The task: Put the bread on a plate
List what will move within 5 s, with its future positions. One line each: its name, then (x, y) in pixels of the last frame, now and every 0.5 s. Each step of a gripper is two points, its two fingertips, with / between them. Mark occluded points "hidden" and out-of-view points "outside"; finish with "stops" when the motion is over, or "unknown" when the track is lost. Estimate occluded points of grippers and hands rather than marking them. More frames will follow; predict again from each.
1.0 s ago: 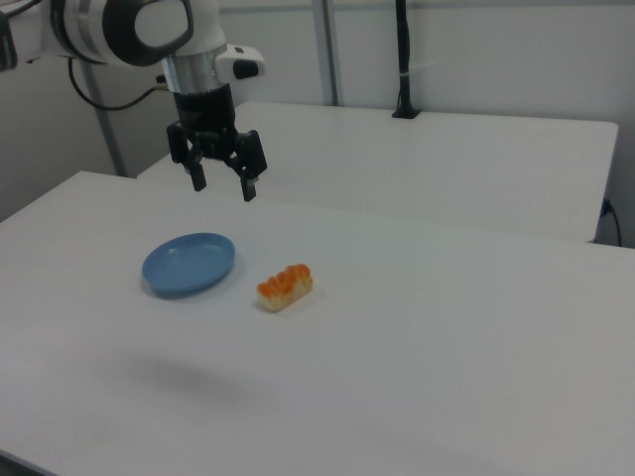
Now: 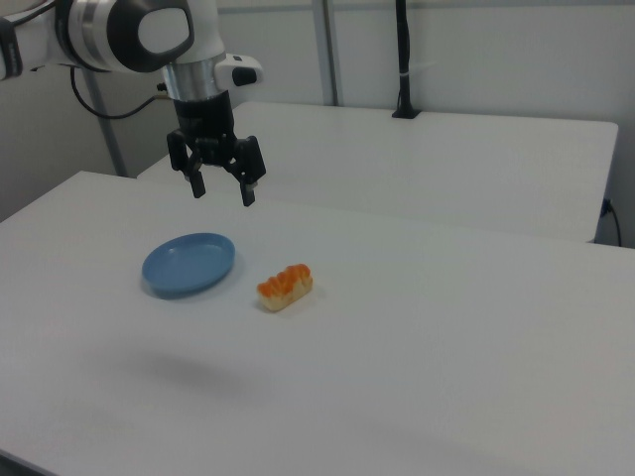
bread roll: (285, 288) (285, 288) (285, 288) (285, 288) (285, 288) (281, 284) (265, 264) (249, 245) (230, 242) (208, 249) (186, 256)
gripper: (250, 204)/(205, 197) (249, 203)/(204, 196) (254, 197)/(209, 189) (272, 207)/(232, 197) (294, 254)/(262, 239) (294, 288)/(265, 273) (298, 299)/(277, 288) (280, 265)/(268, 260) (205, 246)/(194, 241) (190, 261)/(174, 254) (207, 246)/(183, 235)

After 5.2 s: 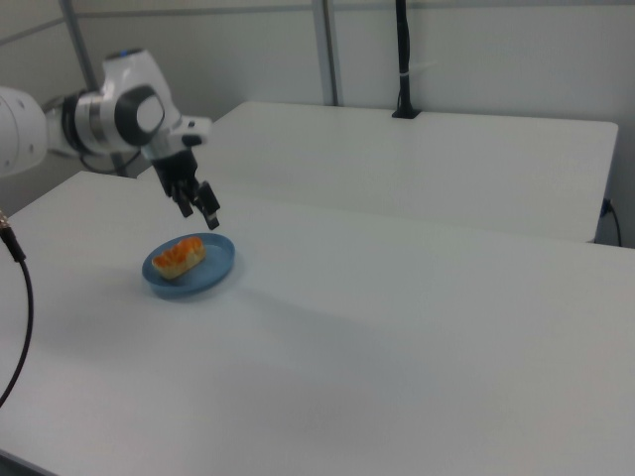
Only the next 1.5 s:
gripper: (216, 229)/(193, 218) (241, 210)/(208, 203) (266, 214)/(229, 208) unknown

